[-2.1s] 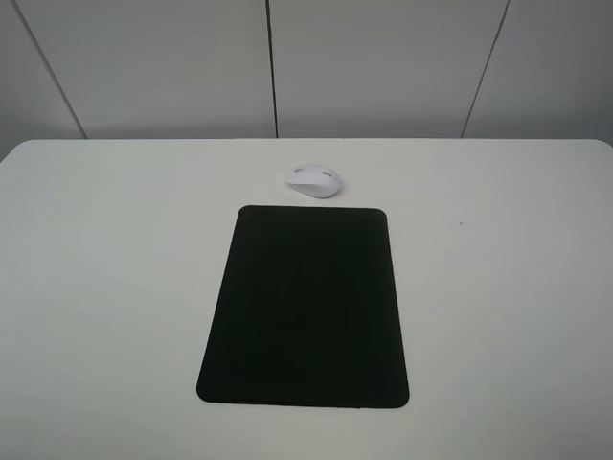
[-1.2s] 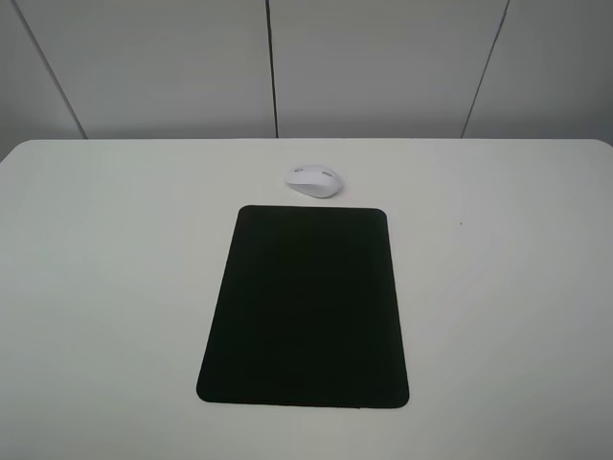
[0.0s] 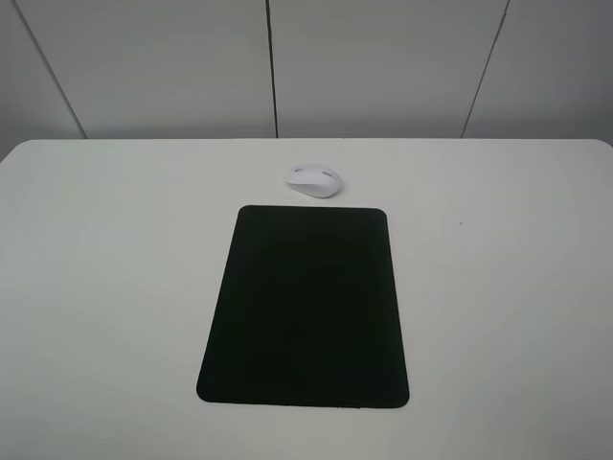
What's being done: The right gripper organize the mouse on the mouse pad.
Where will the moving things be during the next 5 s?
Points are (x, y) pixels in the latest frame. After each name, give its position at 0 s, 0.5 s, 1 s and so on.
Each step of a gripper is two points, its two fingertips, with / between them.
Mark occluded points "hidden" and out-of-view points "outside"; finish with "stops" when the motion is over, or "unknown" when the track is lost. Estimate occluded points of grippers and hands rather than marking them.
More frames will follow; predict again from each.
right gripper: outside (540, 170)/(561, 157) (446, 179)/(463, 164) (367, 183)/(381, 167) (335, 181)/(346, 163) (325, 191)/(334, 169) (318, 198)/(328, 174) (304, 193)/(316, 171) (305, 194)/(316, 171) (307, 195)/(319, 173) (309, 196)/(321, 174)

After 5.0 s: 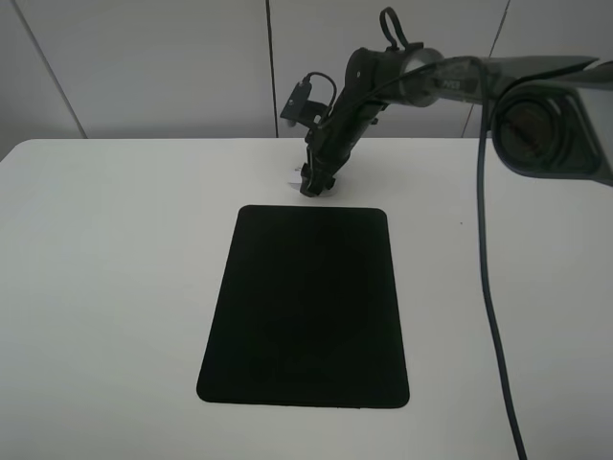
white computer mouse: (314, 181) (315, 181) (317, 176) (324, 161) (323, 179) (320, 207) (316, 242) (310, 279) (304, 289) (303, 292) (302, 294)
right gripper: (309, 195)/(321, 173) (310, 196)/(320, 175) (311, 191)/(322, 171) (307, 170)/(336, 153) (302, 185)/(340, 173) (298, 210)/(341, 202) (293, 245)/(338, 239) (287, 283)/(333, 277) (281, 292)/(328, 287) (279, 295)/(329, 289) (265, 290)/(339, 280)

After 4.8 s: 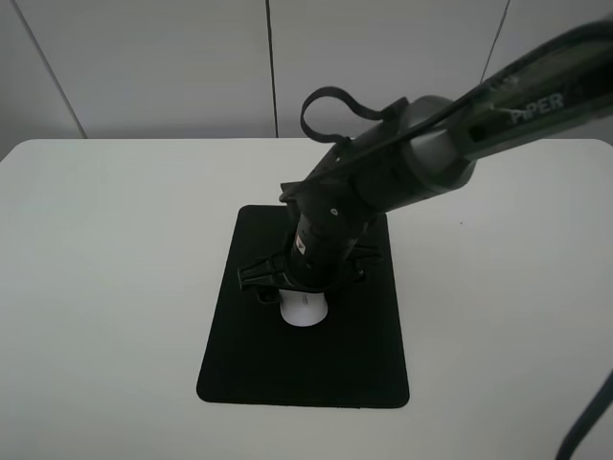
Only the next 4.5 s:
right gripper: (268, 302)/(339, 292) (259, 265)/(339, 254) (393, 247)/(459, 247) (535, 242)/(572, 245) outside outside outside outside outside outside

